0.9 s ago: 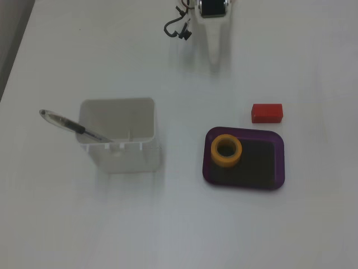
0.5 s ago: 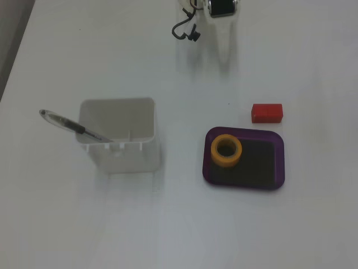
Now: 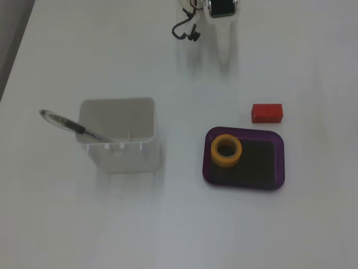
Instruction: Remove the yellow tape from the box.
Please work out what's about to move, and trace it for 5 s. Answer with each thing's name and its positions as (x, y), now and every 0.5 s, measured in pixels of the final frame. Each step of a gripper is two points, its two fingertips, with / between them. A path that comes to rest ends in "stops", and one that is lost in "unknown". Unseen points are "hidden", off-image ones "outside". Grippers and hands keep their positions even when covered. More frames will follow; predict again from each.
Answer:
yellow tape roll: (226, 151) (226, 151) (226, 151) (226, 151) (226, 151) (226, 151) (226, 151) (226, 149) (226, 149) (230, 108) (227, 81)
gripper: (221, 60)/(221, 60) (227, 46)/(227, 46) (239, 95)/(241, 106) (226, 127)/(226, 141) (222, 127)/(222, 137) (224, 132)/(224, 141) (224, 133)/(225, 142) (222, 136)/(222, 144) (226, 141)/(226, 141) (231, 102)/(231, 102) (227, 76)/(227, 76)

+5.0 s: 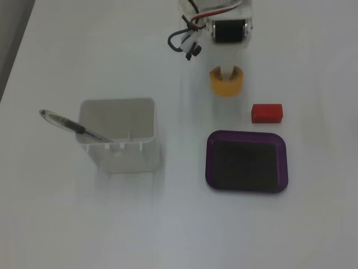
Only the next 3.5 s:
yellow tape roll: (227, 81) (222, 87) (221, 93) stops
gripper: (227, 76)/(227, 76) (221, 80)/(221, 80) (220, 80)/(222, 90) (225, 39)/(227, 41) (218, 55)/(220, 58) (216, 59)/(217, 61) (216, 58)/(216, 58) (216, 58)/(216, 58)

